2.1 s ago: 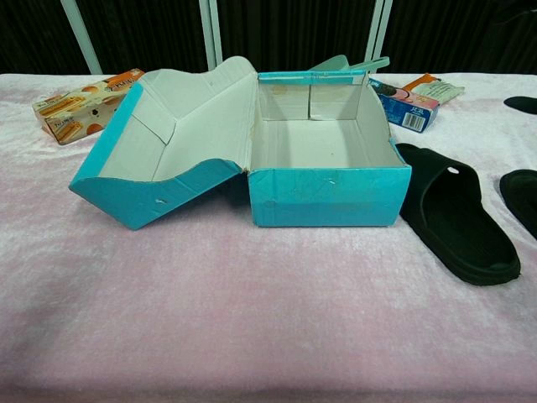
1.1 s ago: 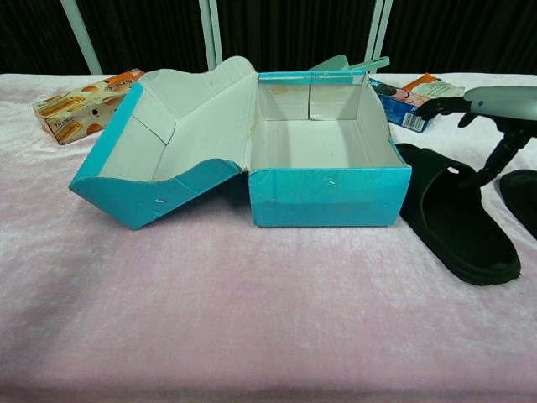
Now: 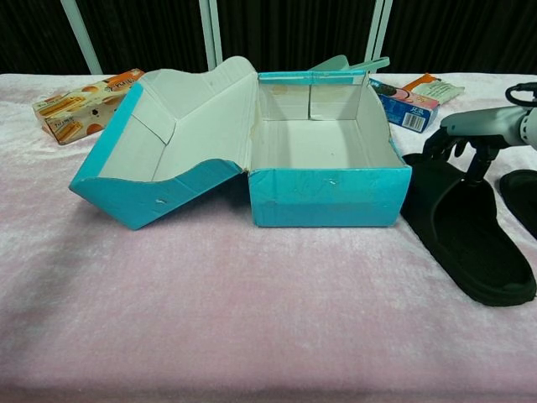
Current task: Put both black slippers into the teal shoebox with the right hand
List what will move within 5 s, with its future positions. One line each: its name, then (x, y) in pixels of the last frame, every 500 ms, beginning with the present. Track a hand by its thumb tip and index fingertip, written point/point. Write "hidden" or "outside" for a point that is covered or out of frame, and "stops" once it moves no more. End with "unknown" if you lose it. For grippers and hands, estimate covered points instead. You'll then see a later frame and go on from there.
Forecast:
black slipper: (464, 229) (475, 193) (497, 141) (403, 92) (356, 65) (327, 56) (316, 82) (300, 114) (292, 144) (308, 158) (313, 167)
teal shoebox: (247, 147) (246, 147) (246, 147) (246, 147) (246, 147) (246, 147) (246, 147) (251, 154) (258, 174) (263, 180) (266, 188)
right robot hand: (454, 195)/(424, 158) (478, 153)/(441, 116) (516, 95)/(478, 58) (422, 57)/(398, 17) (379, 38)/(361, 3) (351, 31)/(339, 4) (339, 65)/(336, 19) (319, 101)/(314, 52) (315, 131)/(305, 86) (330, 144)/(317, 96) (337, 161)/(317, 104)

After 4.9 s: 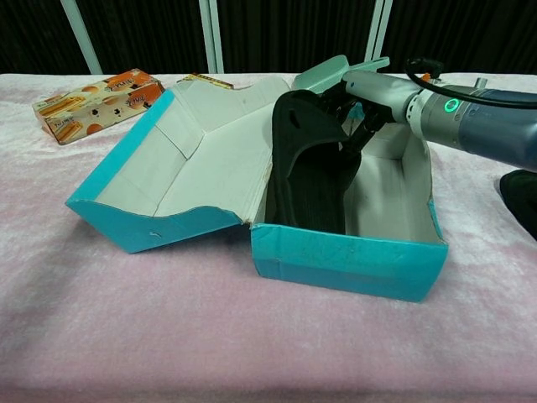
black slipper: (313, 165) (314, 172) (315, 173) (319, 170) (323, 168) (335, 173) (329, 184) stops
teal shoebox: (266, 186) (265, 194) (266, 196) (268, 194) (268, 194) (269, 194) (269, 199) stops
right robot hand: (336, 158)/(321, 106) (337, 169)/(306, 98) (340, 171)/(298, 86) (330, 121)/(292, 100) (324, 136)/(285, 119) (344, 146)/(308, 129) (336, 157)/(303, 142) (339, 153)/(298, 113) (409, 147)/(359, 72) (501, 123)/(475, 86) (530, 158)/(521, 133)

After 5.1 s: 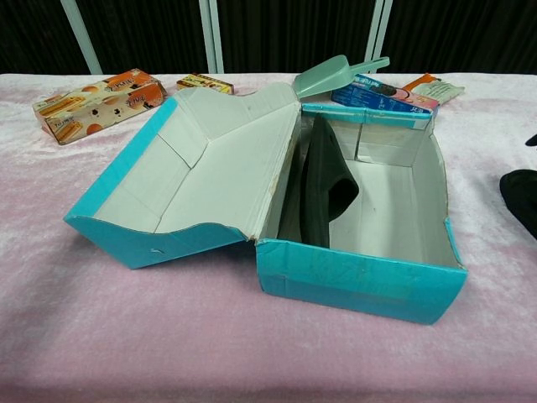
black slipper: (325, 185) (325, 185) (325, 185) (325, 185) (325, 185) (325, 185) (325, 185) (331, 189) (346, 199) (352, 201) (353, 201)
black slipper: (532, 210) (532, 210) (531, 198) (524, 142) (484, 95) (422, 101) (404, 111) (411, 154) (415, 190) (413, 197) (417, 196)
teal shoebox: (271, 199) (271, 199) (271, 199) (271, 199) (271, 199) (271, 199) (271, 199) (280, 203) (299, 211) (306, 213) (307, 213)
right robot hand: (535, 175)/(526, 144) outside outside outside outside (445, 78)/(422, 22) (430, 94)/(409, 38) (437, 139)/(411, 82) (440, 174)/(408, 111) (438, 168)/(405, 83) (461, 132)/(412, 75)

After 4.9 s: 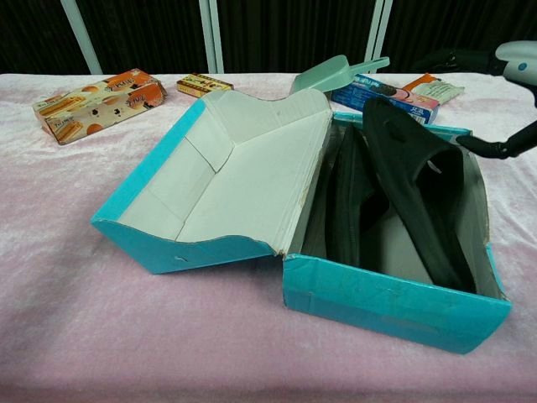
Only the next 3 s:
black slipper: (420, 193) (413, 201) (413, 201) (425, 207) (425, 208) (421, 208) (420, 208)
right robot hand: (457, 139)/(413, 67) (456, 127)/(399, 100) (430, 139)/(376, 123) (434, 154)/(390, 141) (435, 160)/(391, 144) (458, 132)/(404, 61) outside

